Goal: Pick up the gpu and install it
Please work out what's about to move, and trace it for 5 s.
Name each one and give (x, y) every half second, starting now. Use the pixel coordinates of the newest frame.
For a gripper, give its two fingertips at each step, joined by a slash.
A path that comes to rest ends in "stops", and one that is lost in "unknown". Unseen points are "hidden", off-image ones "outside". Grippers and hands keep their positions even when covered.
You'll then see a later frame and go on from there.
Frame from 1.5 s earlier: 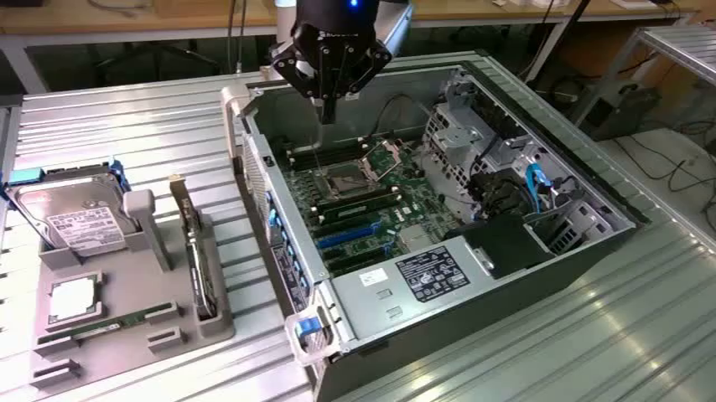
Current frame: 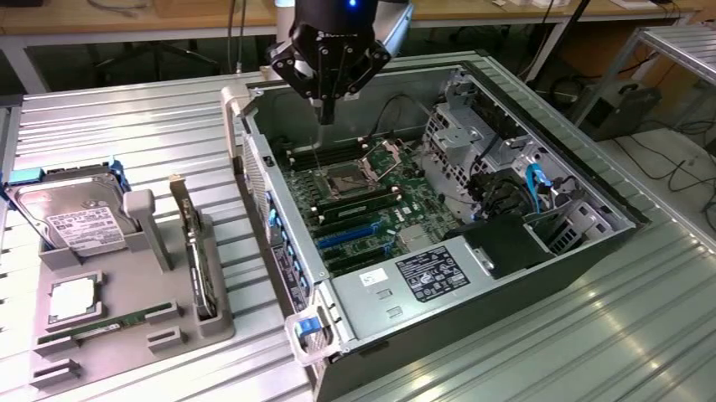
gripper: (325, 121)/(325, 121) (314, 127)/(314, 127) (293, 136)/(293, 137) (276, 144)/(276, 144) (255, 153)/(255, 153) (231, 165)/(231, 165) (217, 175)/(216, 175) (205, 186)/(204, 186) (191, 198)/(190, 198) (181, 208)/(180, 208) (180, 209)/(180, 209)

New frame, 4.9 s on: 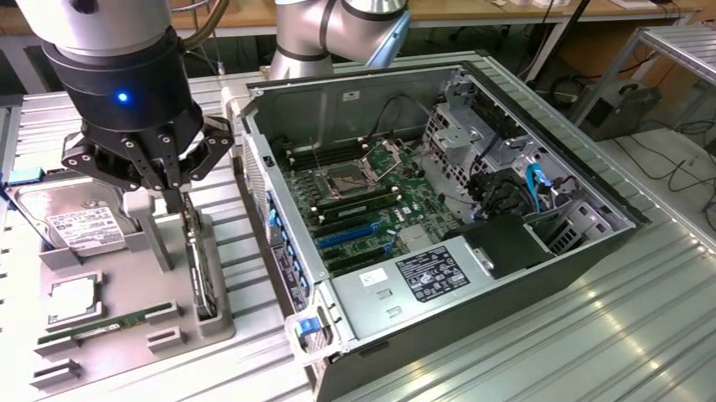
gripper: (180, 209)/(180, 209) (180, 209)/(180, 209) (180, 209)/(180, 209) (180, 208)/(179, 209) (189, 214)/(173, 218) (196, 221)/(169, 227) (198, 235)/(172, 240) (200, 242)/(175, 248) (202, 247)/(178, 253) (204, 253)/(180, 259) (205, 257)/(182, 263)

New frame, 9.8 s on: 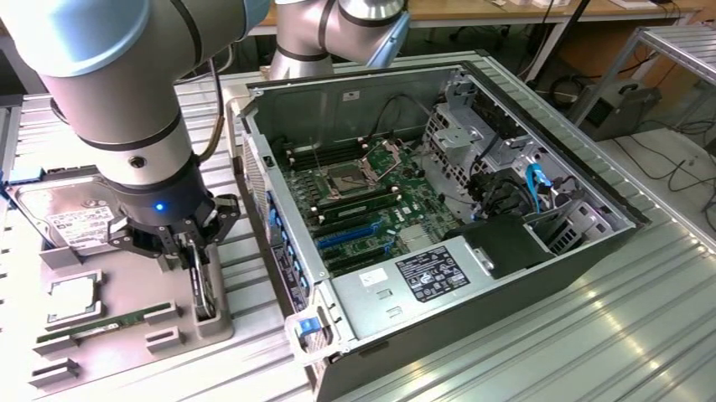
graphics card with metal bracket: (195, 257) (196, 255) (197, 254) (197, 252) (198, 247) (196, 238) (195, 228) (196, 217) (198, 203) (213, 186) (235, 172)
gripper: (204, 262)/(190, 266) (204, 262)/(190, 266) (206, 261)/(192, 265) (206, 258)/(192, 262) (206, 251)/(192, 255) (204, 239)/(189, 243) (202, 224)/(186, 228) (201, 210)/(185, 214) (206, 195)/(189, 199) (221, 174)/(203, 179) (243, 155)/(225, 159)

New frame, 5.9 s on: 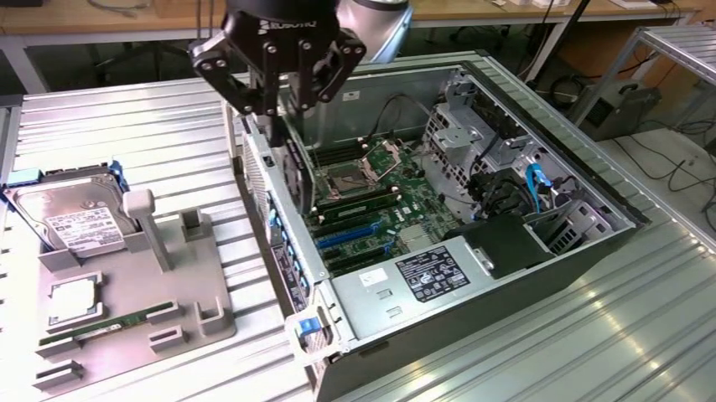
graphics card with metal bracket: (292, 156) (321, 155) (344, 151) (361, 148) (376, 147) (391, 150) stops
gripper: (297, 139)/(280, 142) (327, 140)/(311, 143) (349, 140)/(335, 143) (365, 140)/(352, 143) (381, 141)/(368, 143) (397, 142)/(385, 145) stops

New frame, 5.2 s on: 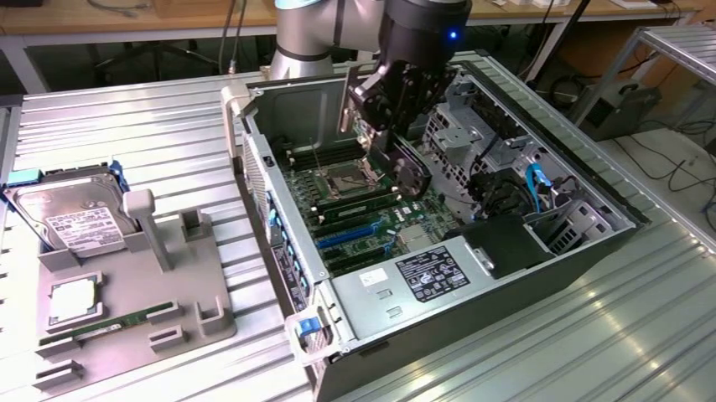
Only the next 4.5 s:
graphics card with metal bracket: (390, 150) (388, 150) (385, 151) (382, 151) (379, 152) stops

